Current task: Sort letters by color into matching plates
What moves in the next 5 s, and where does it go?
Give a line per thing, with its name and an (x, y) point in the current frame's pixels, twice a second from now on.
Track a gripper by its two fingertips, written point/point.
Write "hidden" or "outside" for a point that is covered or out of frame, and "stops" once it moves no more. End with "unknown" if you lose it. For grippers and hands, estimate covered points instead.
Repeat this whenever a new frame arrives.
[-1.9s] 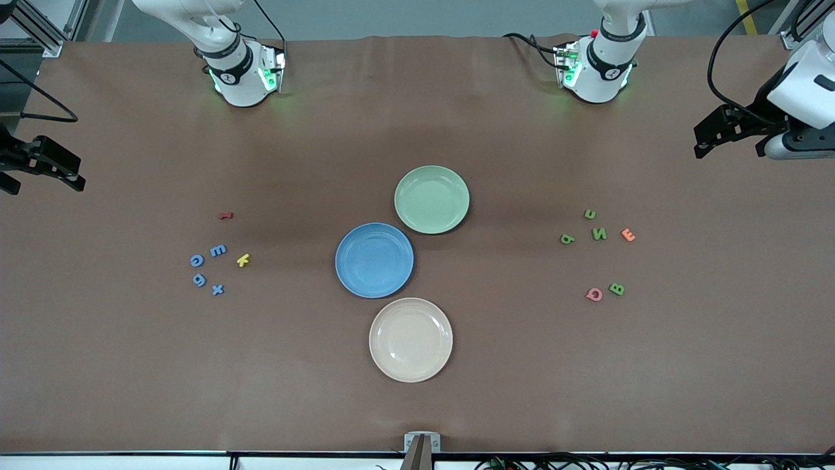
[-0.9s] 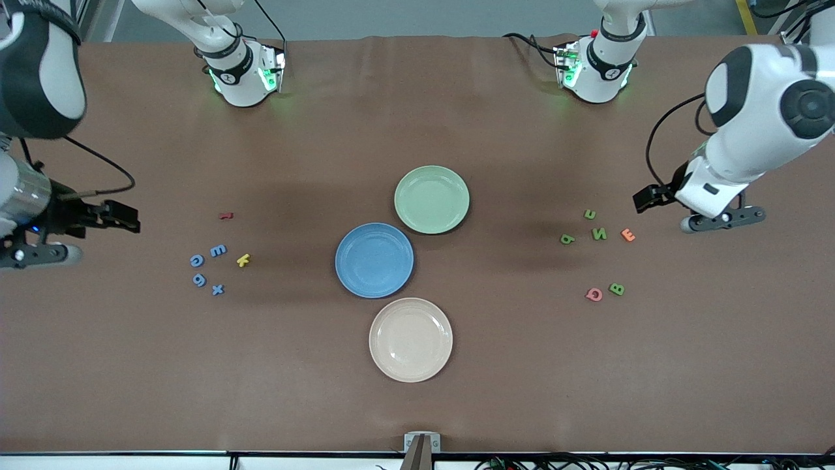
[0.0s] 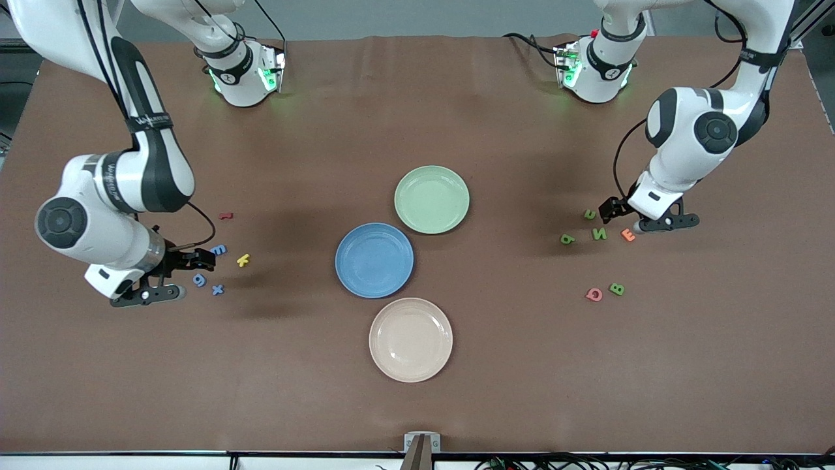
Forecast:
robot's left gripper: (606, 222)/(640, 218) (600, 232)/(628, 229) (595, 235)/(619, 233) (593, 236)/(614, 234) (597, 239)/(608, 238) (602, 240)/(614, 239) (566, 225)/(578, 223) (501, 208)/(513, 205) (445, 188)/(456, 184) (435, 185)/(446, 181) (431, 192)/(442, 187)
robot's right gripper: (171, 274)/(210, 268) (193, 277)/(229, 272) (193, 289)/(226, 282) (203, 293)/(235, 286) (209, 293)/(235, 287) (210, 293)/(231, 288) (211, 293)/(228, 288) (214, 293)/(223, 290) (215, 292)/(225, 289) (224, 278)/(234, 275) (308, 241)/(318, 242)

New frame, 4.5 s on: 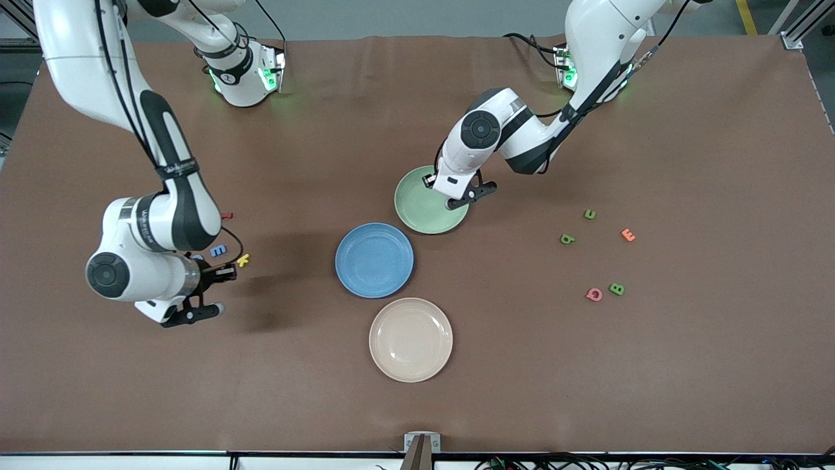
robot's left gripper: (435, 185)/(446, 180) (430, 192)/(442, 186) (444, 224)/(471, 210) (514, 270)/(542, 252) (534, 271)/(554, 246) (553, 268)/(563, 237) (569, 259)/(574, 228) (564, 255)/(567, 226) stops
robot's right gripper: (223, 279)/(233, 276) (305, 242)/(315, 243) (349, 241)/(359, 243) (362, 246)/(372, 248) (365, 244)/(374, 246) (369, 242)/(379, 244) (351, 238)/(381, 244) (280, 239)/(317, 244) (206, 256)/(242, 254) (199, 262)/(233, 255) (201, 257)/(234, 249)

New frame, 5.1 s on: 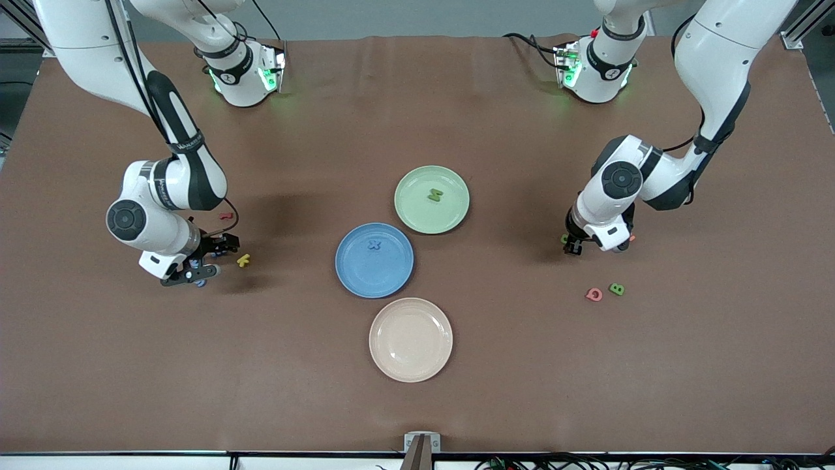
green letter P: (566, 239) (566, 239) hidden hidden hidden hidden hidden hidden (447, 205) stops
robot's left gripper: (567, 249)/(570, 231) (566, 247)/(568, 235) (563, 250)/(564, 241) (539, 251)/(542, 242) (502, 236)/(506, 227) (454, 208)/(460, 201) (443, 200)/(451, 192) (444, 218)/(466, 196) (499, 239)/(524, 216) (563, 230)/(592, 211) (579, 221)/(613, 213)
robot's right gripper: (201, 257)/(234, 249) (200, 258)/(233, 250) (203, 255)/(236, 248) (207, 256)/(237, 249) (214, 256)/(231, 252) (216, 256)/(230, 252) (220, 255)/(234, 251) (239, 258)/(254, 256) (305, 251)/(320, 252) (359, 248)/(373, 252) (377, 250)/(390, 257)

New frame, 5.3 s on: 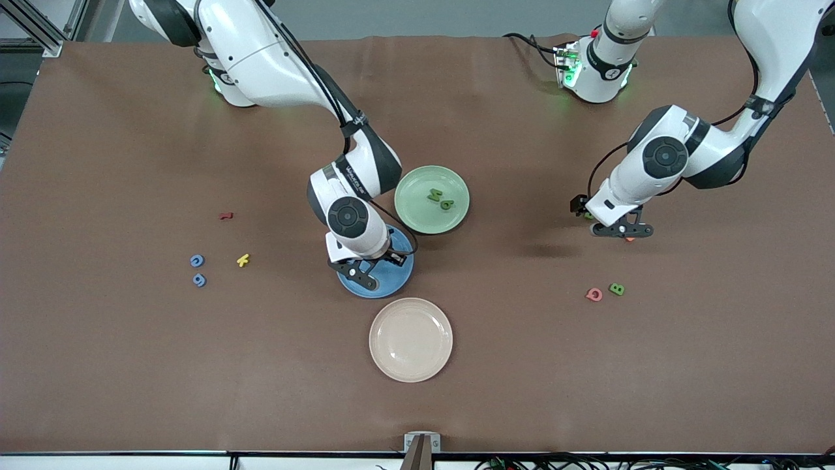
robot's left gripper: (578, 214)/(613, 214) (573, 212)/(603, 218) (579, 215)/(604, 220) (576, 212)/(600, 218) (575, 211)/(597, 217) (580, 214)/(601, 220) (581, 213)/(597, 218) (580, 214)/(589, 217) (552, 215)/(561, 217) (494, 207)/(503, 208) (454, 194)/(463, 193)
robot's right gripper: (381, 251)/(393, 258) (382, 250)/(394, 257) (376, 245)/(400, 259) (325, 238)/(356, 249) (234, 249)/(270, 251) (161, 279)/(198, 270) (153, 291)/(187, 278) (173, 291)/(203, 277) (183, 286)/(206, 274) (188, 284)/(208, 274) (195, 282)/(205, 278)

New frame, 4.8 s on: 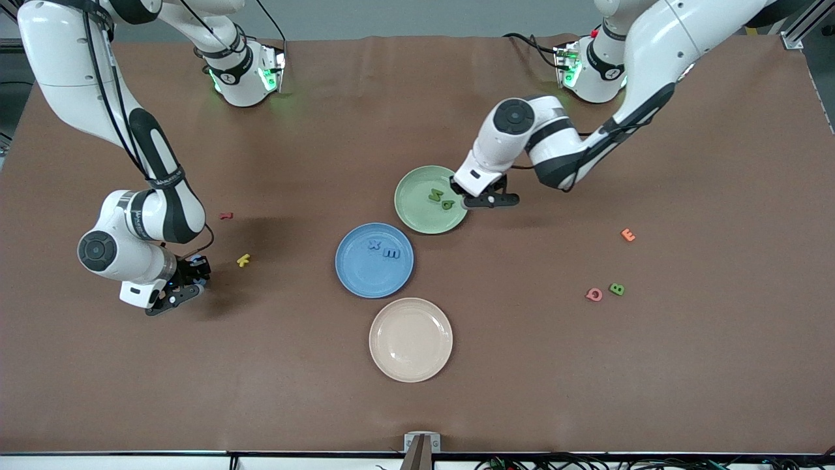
blue lowercase letter g: (198, 279) (200, 279) (201, 279) hidden hidden hidden hidden hidden (352, 264) stops
robot's left gripper: (464, 197)/(473, 197) (441, 188)/(450, 187) (440, 185)/(455, 181) (439, 203)/(470, 192) (496, 254)/(528, 240) (563, 286)/(592, 268) (614, 295)/(637, 272) (624, 299)/(636, 275) (622, 297)/(632, 276) (615, 296)/(625, 277) (612, 296)/(622, 278)
robot's right gripper: (193, 283)/(206, 276) (195, 283)/(204, 278) (197, 279)/(206, 275) (258, 260)/(268, 259) (329, 246)/(339, 246) (341, 255)/(351, 256) (350, 258)/(360, 260) (351, 259)/(362, 261) (321, 242)/(355, 248) (234, 239)/(271, 241) (149, 261)/(187, 254)

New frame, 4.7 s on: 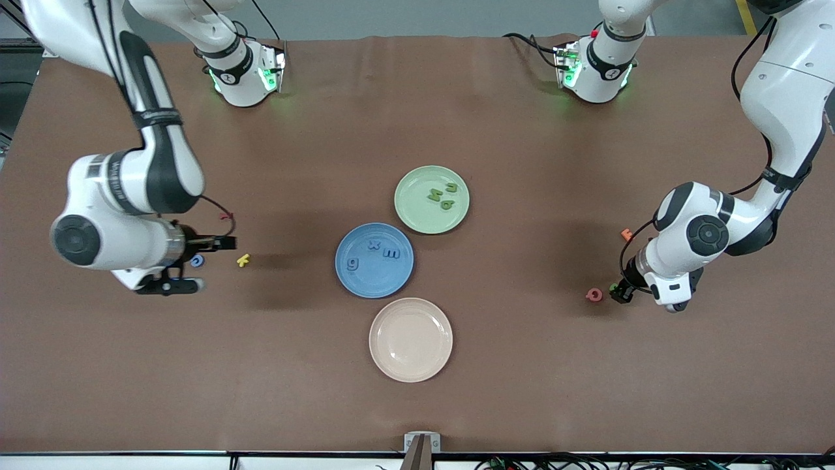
green letter B: (616, 289) (616, 289) (616, 289) (616, 289) (594, 280) (561, 268) (531, 257) hidden hidden hidden hidden
robot's left gripper: (615, 296)/(625, 277) (613, 297)/(624, 279) (616, 298)/(625, 281) (618, 295)/(623, 287) (610, 291)/(615, 283) (582, 280)/(587, 271) (530, 262)/(535, 253) (497, 251)/(502, 242) (476, 242)/(481, 233) (457, 228)/(462, 220) (444, 217)/(449, 209)
robot's right gripper: (197, 245)/(234, 244) (137, 271)/(174, 261) (154, 282)/(188, 267) (170, 272)/(202, 257) (177, 269)/(208, 255) (183, 269)/(208, 257) (186, 268)/(204, 260) (190, 267)/(201, 262) (196, 267)/(208, 262) (251, 262)/(264, 261) (336, 255)/(349, 256)

